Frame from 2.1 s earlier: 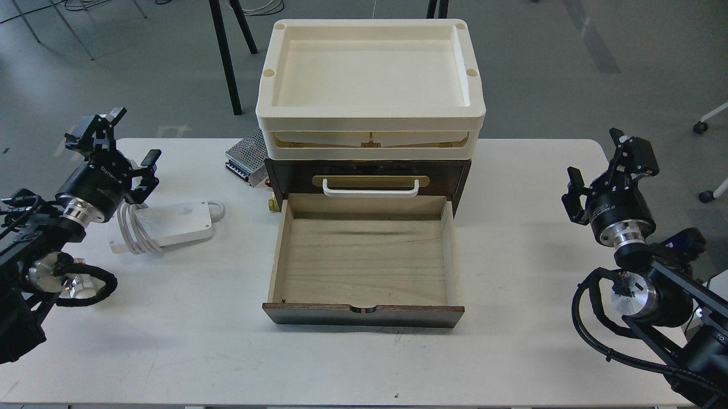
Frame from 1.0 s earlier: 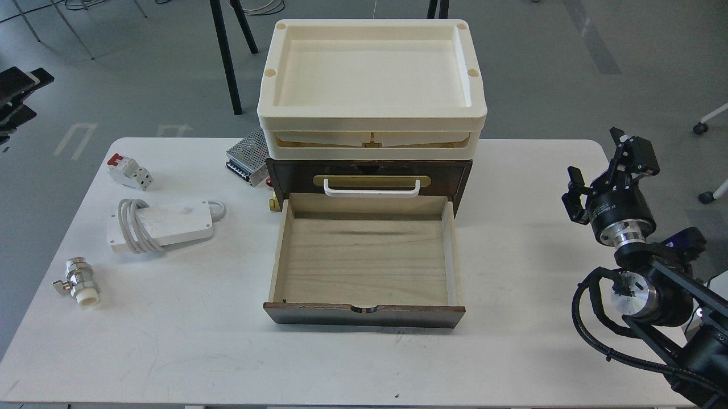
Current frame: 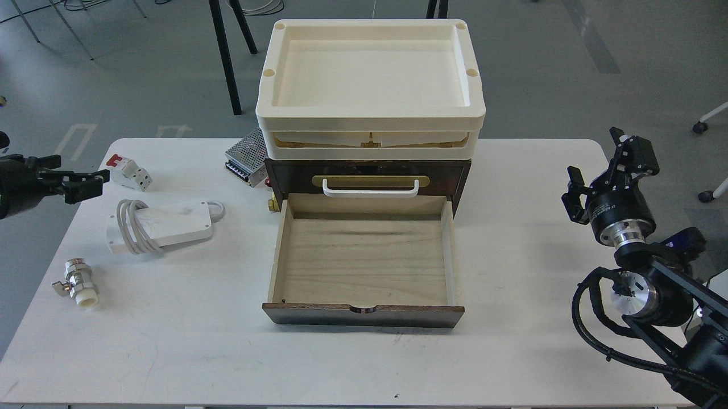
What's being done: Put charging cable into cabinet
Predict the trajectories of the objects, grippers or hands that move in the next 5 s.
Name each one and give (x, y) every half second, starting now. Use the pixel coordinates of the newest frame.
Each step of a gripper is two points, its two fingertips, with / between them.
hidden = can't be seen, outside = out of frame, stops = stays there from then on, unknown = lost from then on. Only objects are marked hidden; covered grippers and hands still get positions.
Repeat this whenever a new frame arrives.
white power strip with coiled cable: (163, 226) (163, 226) (163, 226) (163, 226) (161, 226) (121, 212) hidden hidden hidden (382, 65) (391, 204)
robot's left gripper: (101, 184)/(54, 173) (136, 214)/(95, 205) (155, 235)/(116, 230) (157, 237)/(130, 237) (136, 245)/(135, 245) (83, 213)/(82, 214) outside outside outside (331, 54)/(330, 54) (347, 200)/(346, 199)

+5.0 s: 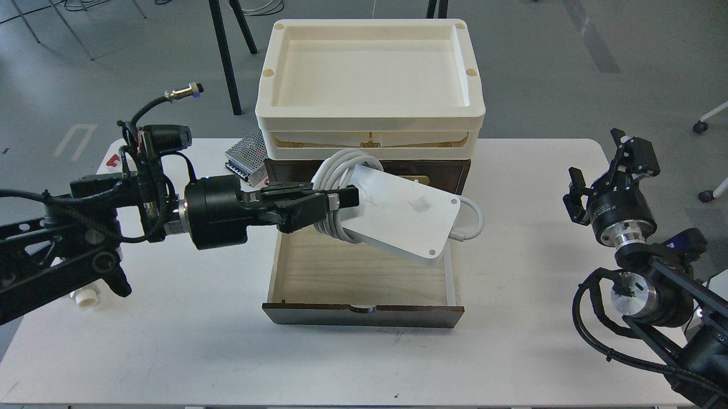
white power strip with coiled cable: (391, 208) (383, 225) (370, 243) (365, 251) (373, 246) (371, 250) (363, 258) (363, 258) (359, 254) stops
robot's left gripper: (348, 202)/(347, 201) (353, 228)/(352, 228) (336, 248)/(335, 248) (342, 259)/(340, 258) (353, 252)/(351, 251) (355, 259)/(347, 253) (360, 276)/(343, 259) (357, 271)/(340, 251) (343, 263)/(325, 242) (326, 247)/(306, 226) (290, 229)/(267, 207)

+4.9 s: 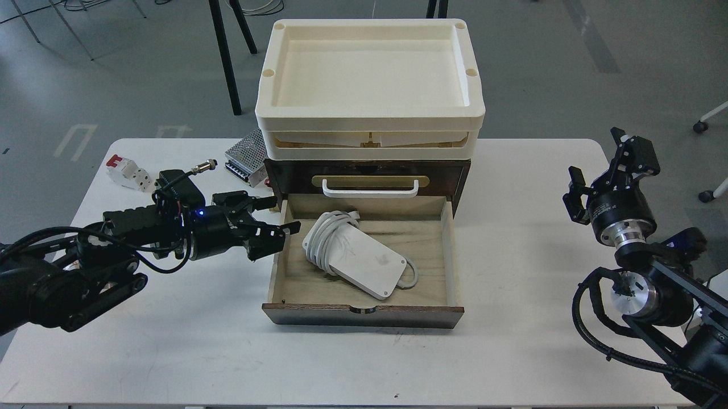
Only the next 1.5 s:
robot's left gripper: (293, 233)/(270, 210) (204, 164)/(181, 175) (125, 137)/(136, 175) (127, 132)/(156, 170)

